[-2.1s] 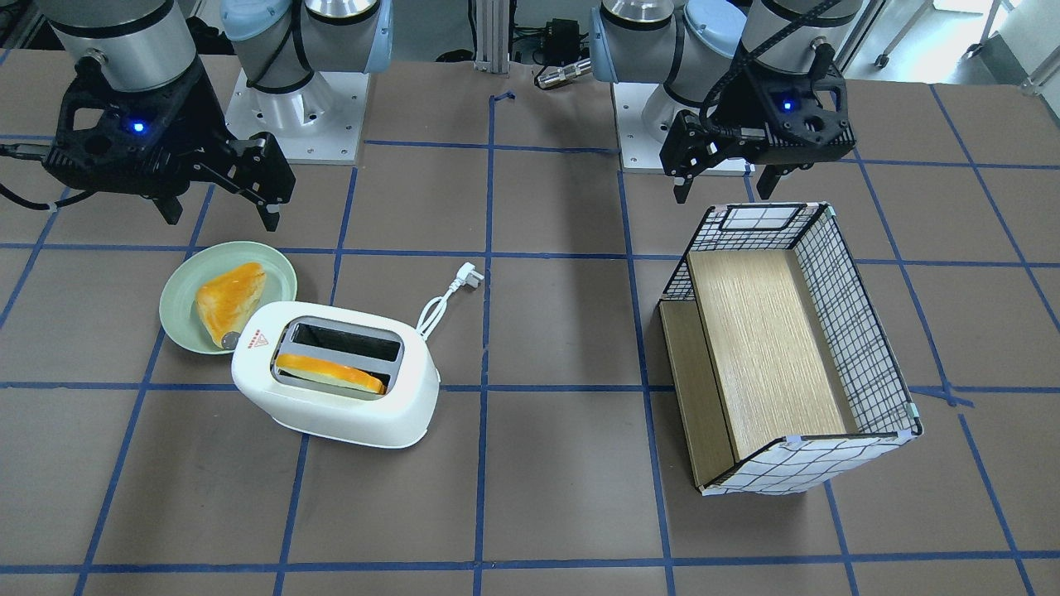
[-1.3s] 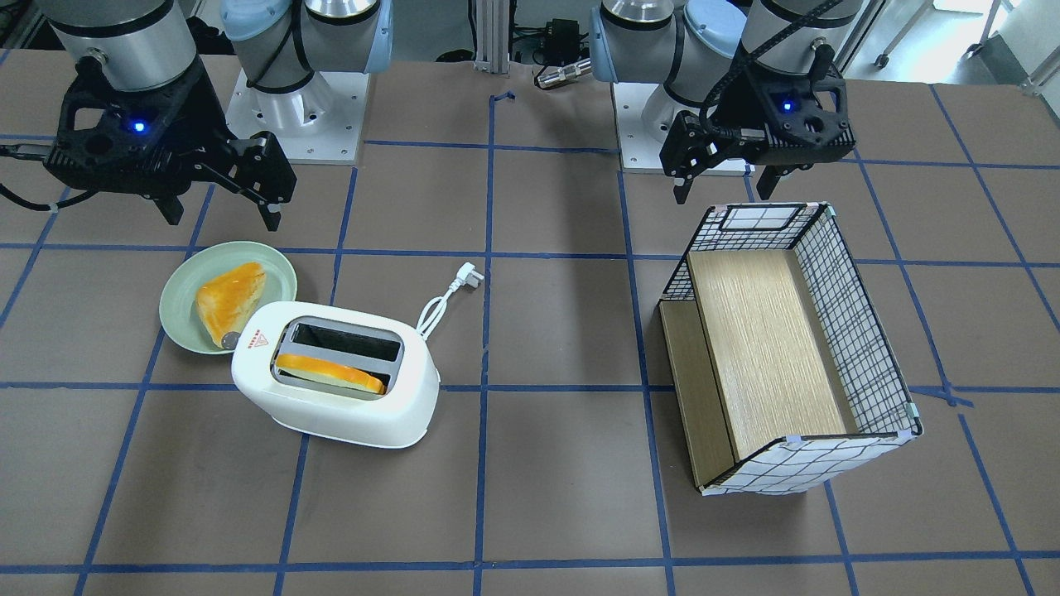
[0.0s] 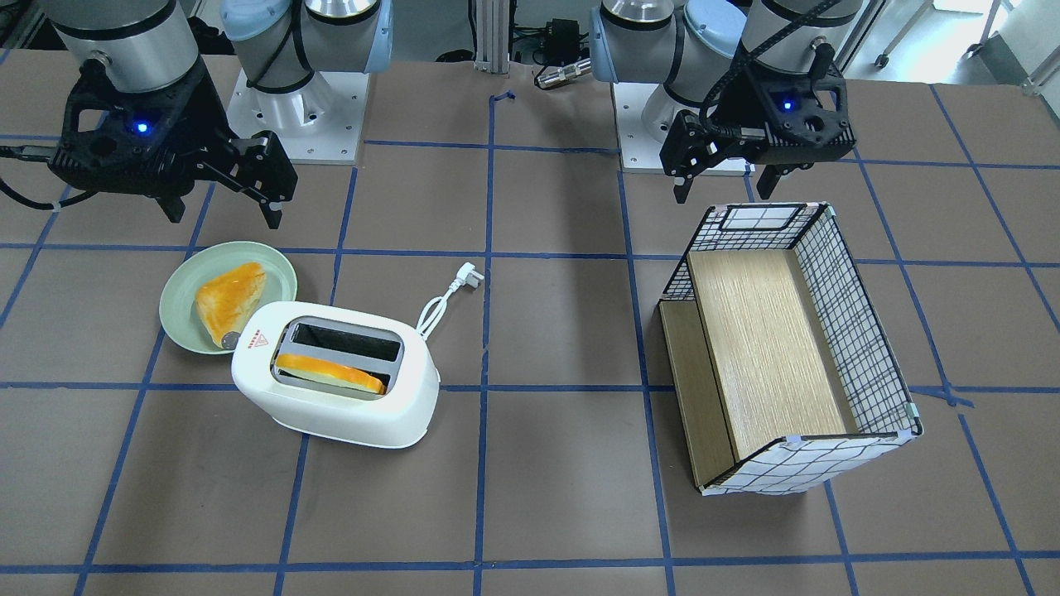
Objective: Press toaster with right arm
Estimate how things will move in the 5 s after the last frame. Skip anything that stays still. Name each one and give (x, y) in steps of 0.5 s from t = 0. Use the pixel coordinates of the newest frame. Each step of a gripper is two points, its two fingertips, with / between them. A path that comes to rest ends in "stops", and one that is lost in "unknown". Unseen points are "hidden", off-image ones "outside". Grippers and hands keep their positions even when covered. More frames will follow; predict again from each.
robot's right gripper: (272, 222)/(182, 216) (270, 222)/(180, 216) (269, 222)/(179, 216) (209, 239)/(119, 241) (161, 280)/(93, 290) (196, 320)/(166, 330) (179, 335)/(178, 336) (210, 333)/(209, 333) (226, 328)/(226, 329) (230, 327)/(230, 327) (226, 335)/(225, 335)

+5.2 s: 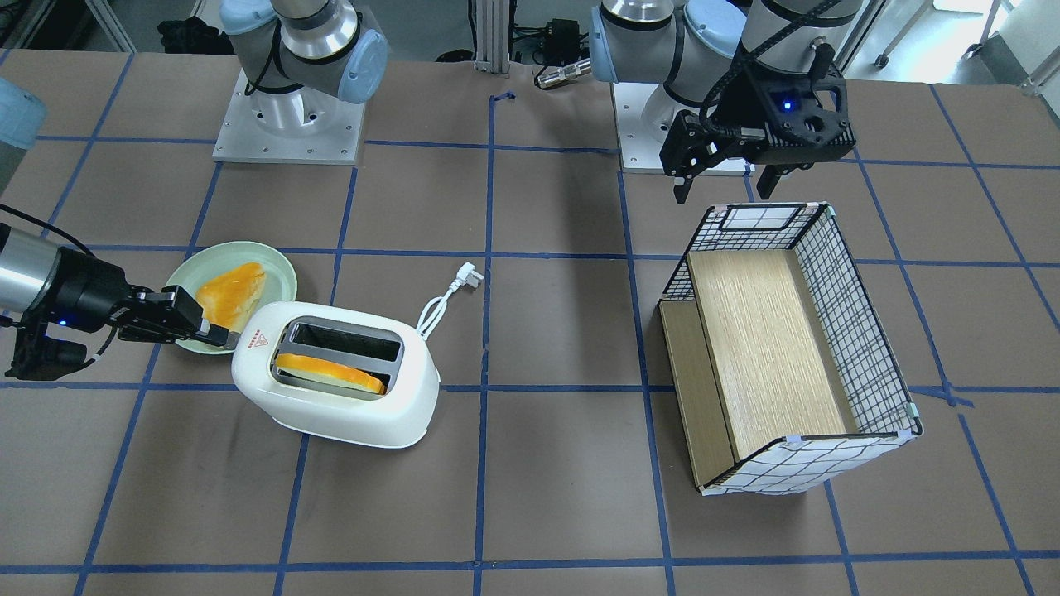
robot's right gripper: (225, 338)/(225, 338) (228, 342)/(228, 342) (236, 344)/(236, 345) (241, 351)/(240, 351) (243, 357)/(243, 357) (245, 358)/(245, 358) (219, 347)/(219, 347) (162, 317)/(161, 317) (105, 255)/(101, 255) (101, 206)/(49, 203) (205, 198)/(120, 187)

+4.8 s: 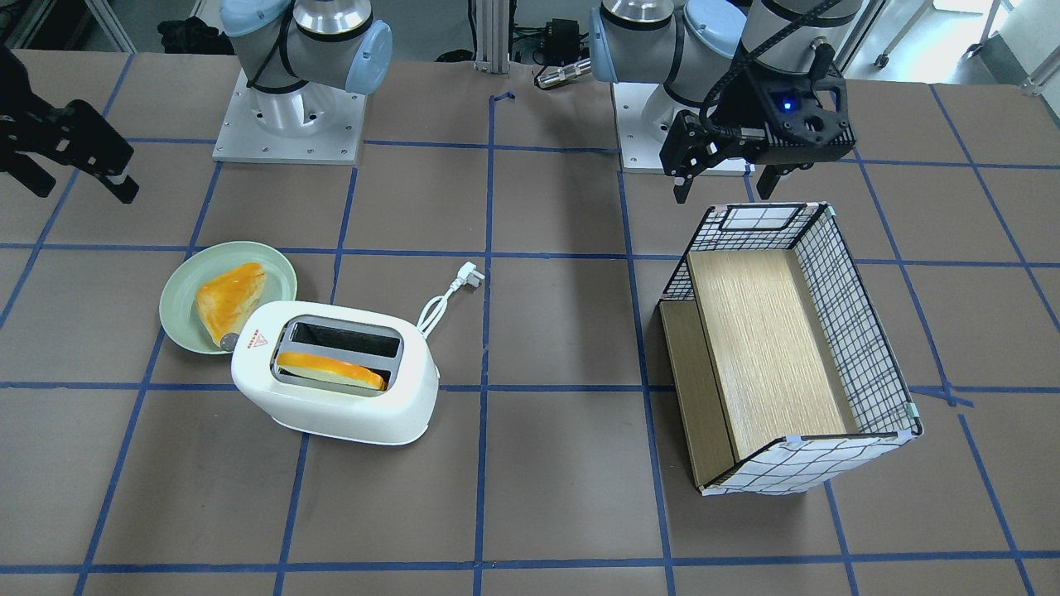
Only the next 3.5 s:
robot's right gripper: (162, 194)/(78, 185) (262, 210)/(175, 199) (274, 219)/(183, 210) (264, 218)/(171, 209) stops

